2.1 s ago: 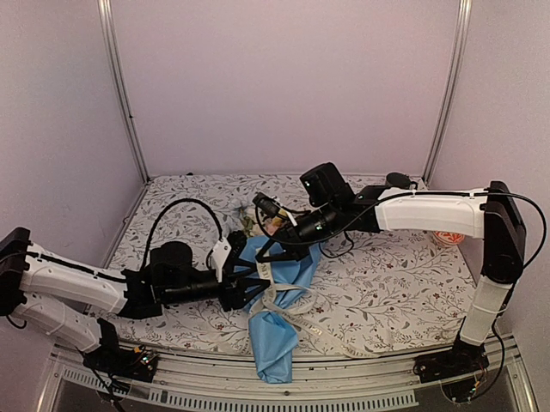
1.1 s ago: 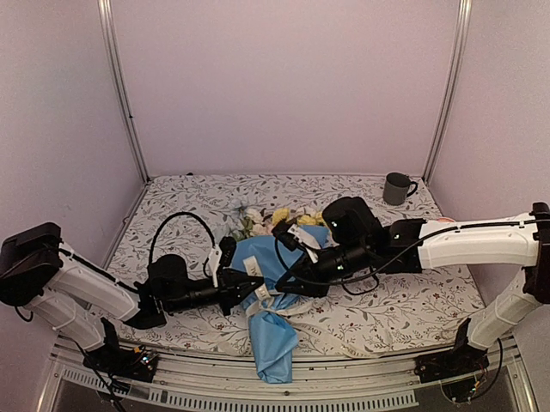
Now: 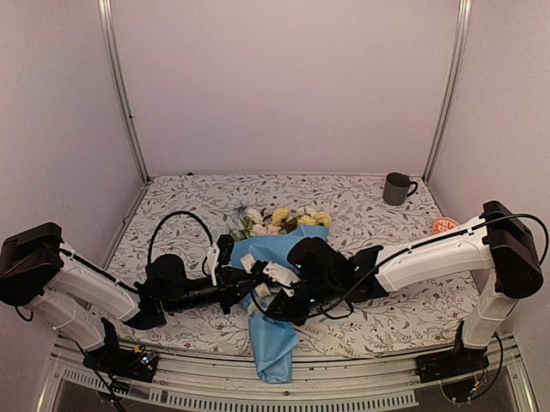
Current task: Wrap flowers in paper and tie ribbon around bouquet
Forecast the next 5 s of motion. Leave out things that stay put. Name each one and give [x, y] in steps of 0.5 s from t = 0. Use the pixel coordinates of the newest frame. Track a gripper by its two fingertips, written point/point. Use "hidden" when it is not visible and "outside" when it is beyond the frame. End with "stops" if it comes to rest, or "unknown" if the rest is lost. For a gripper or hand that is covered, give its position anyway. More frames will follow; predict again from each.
robot's left gripper: [262, 277]/[262, 277] [262, 277]/[262, 277] [261, 275]/[261, 275] [261, 277]/[261, 277] [261, 277]/[261, 277] [261, 277]/[261, 277] [260, 277]/[260, 277] [260, 276]/[260, 276] [259, 277]/[259, 277] [258, 279]/[258, 279] [228, 279]/[242, 284]
robot's right gripper: [266, 315]/[269, 311] [267, 309]/[268, 309] [273, 307]/[273, 306] [262, 321]/[268, 310] [265, 311]/[266, 310] [265, 307]/[268, 302] [264, 307]/[269, 300] [266, 303]/[266, 303] [279, 298]/[280, 297] [301, 298]/[302, 297] [296, 304]/[297, 303]

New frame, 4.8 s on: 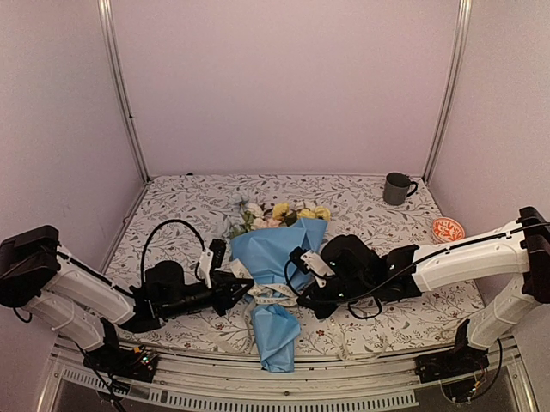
robot's left gripper: [249, 279]/[253, 282] [217, 274]/[231, 278] [271, 275]/[281, 298] [263, 271]/[273, 301] [265, 282]/[270, 297] [269, 285]/[270, 288] [267, 285]/[270, 290] [265, 282]/[271, 293] [263, 278]/[272, 292] stops
robot's right gripper: [298, 301]/[299, 301] [295, 306]/[296, 306] [288, 308]/[288, 307] [288, 301]/[288, 301] [286, 302]/[286, 302] [288, 276]/[294, 275] [277, 276]/[281, 275] [275, 289]/[278, 288] [269, 290]/[273, 289] [269, 289]/[275, 288] [270, 291]/[271, 291]

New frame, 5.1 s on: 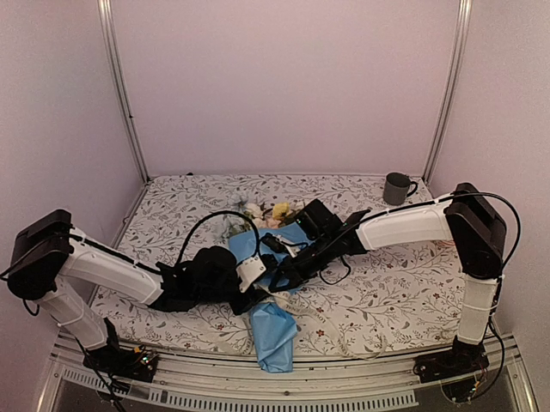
cream ribbon: [281, 307] [280, 304] [279, 302] [278, 301] [278, 301] [276, 301] [274, 305] [277, 303] [276, 301] [267, 301] [267, 301]
robot's left gripper: [260, 279]/[269, 293] [252, 275]/[264, 296] [235, 287]/[249, 306] [241, 301]/[246, 306] [243, 303]/[243, 303] [228, 300]/[228, 300] [223, 303]/[223, 303] [223, 301]/[223, 301] [222, 300]/[222, 300] [216, 302]/[216, 302] [215, 302]/[215, 302]
robot's right gripper: [271, 291]/[271, 291] [275, 275]/[275, 275] [279, 272]/[280, 272] [281, 274]/[281, 274] [281, 274]/[282, 274] [300, 284]/[300, 283] [328, 301]/[329, 301] [347, 297]/[348, 297] [358, 294]/[358, 294] [359, 291]/[361, 292] [319, 305]/[335, 300]

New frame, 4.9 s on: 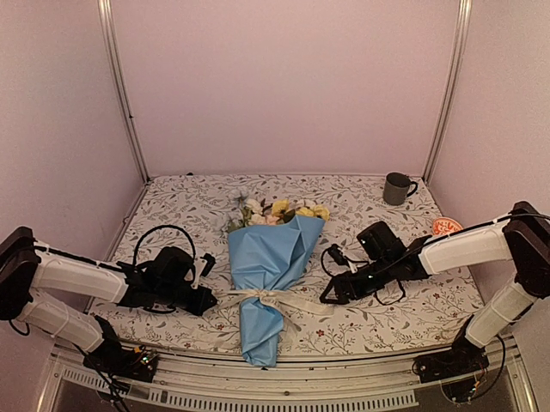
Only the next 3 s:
robot's left gripper: [216, 302]/[216, 302] [214, 301]/[214, 301] [215, 302]/[215, 302] [219, 303]/[219, 303] [220, 298]/[236, 307] [193, 255]/[220, 263] [141, 232]/[172, 228]
robot's right gripper: [321, 299]/[337, 295] [324, 309]/[324, 309] [339, 308]/[339, 308] [346, 304]/[346, 304] [341, 293]/[356, 292] [389, 221]/[415, 229] [421, 215]/[447, 228]

